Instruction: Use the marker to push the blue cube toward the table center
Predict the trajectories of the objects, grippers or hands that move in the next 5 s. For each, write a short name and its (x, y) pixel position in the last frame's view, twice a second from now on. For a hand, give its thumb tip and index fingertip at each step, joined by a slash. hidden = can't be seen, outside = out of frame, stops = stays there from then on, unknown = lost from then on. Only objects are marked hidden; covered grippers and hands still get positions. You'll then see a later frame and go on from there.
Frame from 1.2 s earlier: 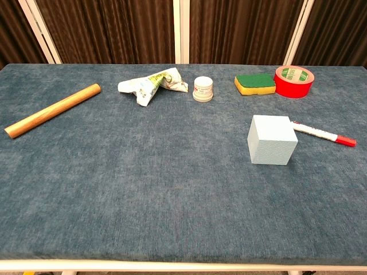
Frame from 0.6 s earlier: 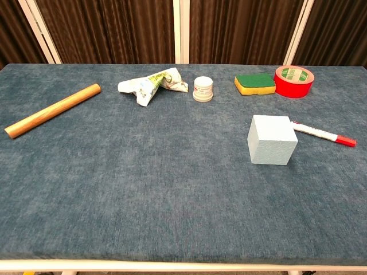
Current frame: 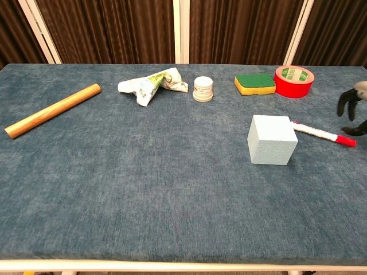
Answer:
white marker with red cap: (322, 133) (322, 133) (322, 133) (322, 133) (321, 135) (321, 135) (322, 133) (329, 127) (339, 120) (361, 131) (336, 137)
right robot hand: (342, 129)/(352, 120) (335, 136)/(345, 128) (333, 141)/(343, 132) (330, 142)/(339, 134) (328, 143)/(335, 135) (327, 144)/(335, 136) (329, 142)/(338, 134) (337, 135)/(346, 128) (348, 127)/(357, 119) (366, 137)/(366, 127) (344, 143)/(351, 134)

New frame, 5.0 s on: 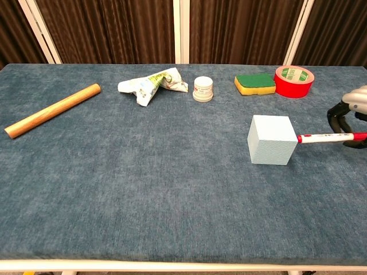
light blue cube: (272, 140) (245, 140) (220, 141) (213, 141) (187, 140) (183, 140) (166, 142) (149, 140) stops
white marker with red cap: (336, 137) (300, 142) (276, 142) (281, 141) (244, 143) (256, 135) (221, 142) (208, 134) (291, 117) (340, 132) (339, 146)
right robot hand: (344, 143)/(351, 134) (305, 147)/(311, 137) (284, 147)/(289, 137) (289, 146)/(295, 136) (254, 148)/(259, 138) (265, 140)/(272, 131) (232, 148)/(238, 137) (218, 139)/(226, 129) (302, 123)/(309, 113) (350, 139)/(357, 128) (356, 154)/(355, 137)

